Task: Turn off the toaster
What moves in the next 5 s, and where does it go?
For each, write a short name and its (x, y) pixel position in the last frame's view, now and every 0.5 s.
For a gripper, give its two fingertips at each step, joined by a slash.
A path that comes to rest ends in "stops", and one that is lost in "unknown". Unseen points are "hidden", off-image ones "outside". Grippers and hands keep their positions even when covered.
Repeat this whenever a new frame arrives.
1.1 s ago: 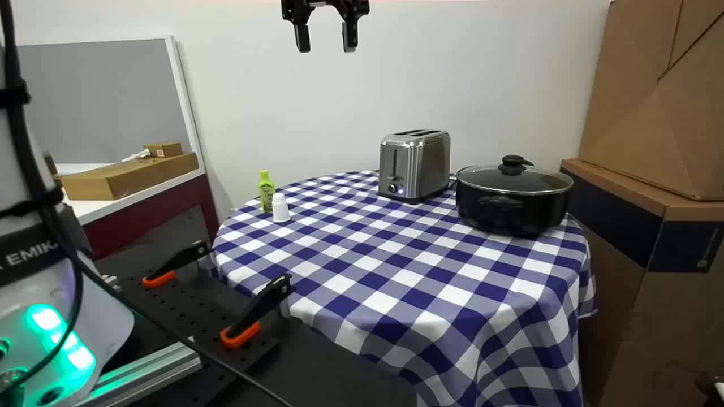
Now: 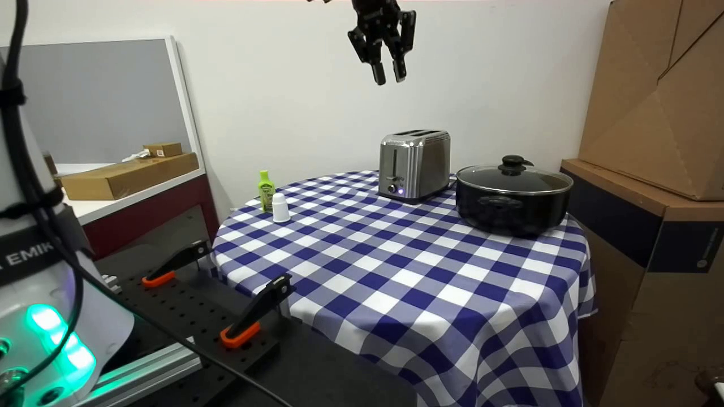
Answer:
gripper: (402, 81)/(384, 84) (414, 122)/(413, 122) (411, 148)/(411, 148) (402, 169)/(401, 169) (399, 186)/(398, 186) (395, 190)/(395, 190) (401, 195)/(401, 196) (402, 193)/(401, 193) (400, 196)/(400, 196) stops

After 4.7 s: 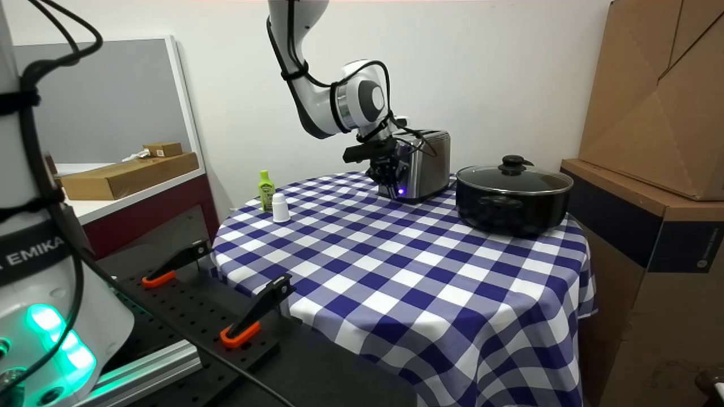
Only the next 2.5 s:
gripper: (396, 196)/(395, 196) (398, 195)/(397, 195) (400, 194)/(400, 194) (386, 192)/(385, 192) (383, 147)/(382, 147) (354, 122)/(354, 122)

